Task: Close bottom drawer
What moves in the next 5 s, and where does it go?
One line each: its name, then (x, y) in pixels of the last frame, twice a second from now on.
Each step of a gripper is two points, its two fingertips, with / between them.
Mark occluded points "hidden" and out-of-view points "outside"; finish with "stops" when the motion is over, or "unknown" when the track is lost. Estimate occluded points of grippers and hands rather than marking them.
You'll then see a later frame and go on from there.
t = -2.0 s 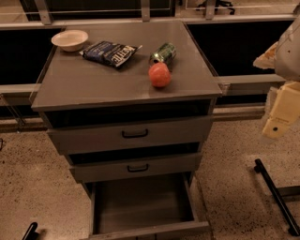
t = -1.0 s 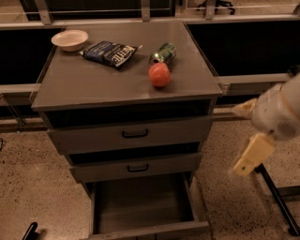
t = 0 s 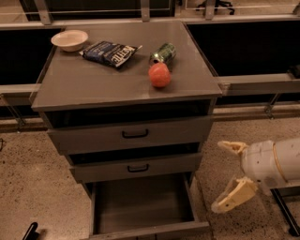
white gripper with yellow fingers: (218, 143)/(213, 209) (201, 160)/(191, 224) (193, 169)/(184, 231) (171, 179)/(162, 237) (165, 183)/(155, 235) (165, 185)/(156, 233) (158, 193)/(158, 238) (156, 195)/(159, 238) (155, 209)/(157, 238) (155, 228)/(155, 238) (158, 236)/(158, 238)

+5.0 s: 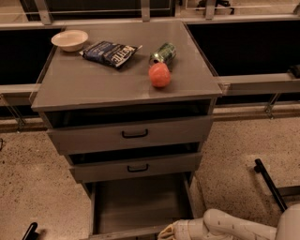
grey drawer with black handle: (143, 210) (143, 210) (143, 210) (143, 209) (143, 206) (142, 203) (142, 202) stops
white gripper with yellow fingers: (158, 236)/(158, 238) (161, 236)/(162, 238) (161, 237)/(162, 238) (162, 236)/(163, 238) (163, 230)/(164, 238) (161, 235)/(162, 238) (160, 237)/(161, 238) (163, 229)/(164, 238) (165, 220)/(166, 238) (164, 222)/(164, 236) (162, 223)/(162, 232)

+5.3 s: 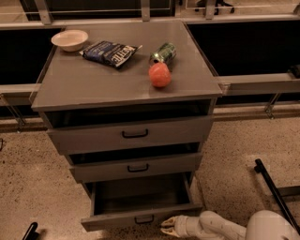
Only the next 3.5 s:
grey drawer with black handle: (142, 199) (141, 197) (141, 196) (141, 193) (139, 185) stops
white gripper with yellow fingers: (161, 225)/(161, 229) (162, 220)/(162, 223) (162, 218)/(162, 221) (163, 214)/(163, 226) (167, 200)/(165, 238) (164, 201)/(163, 231) (164, 200)/(163, 218) (165, 198)/(164, 209)

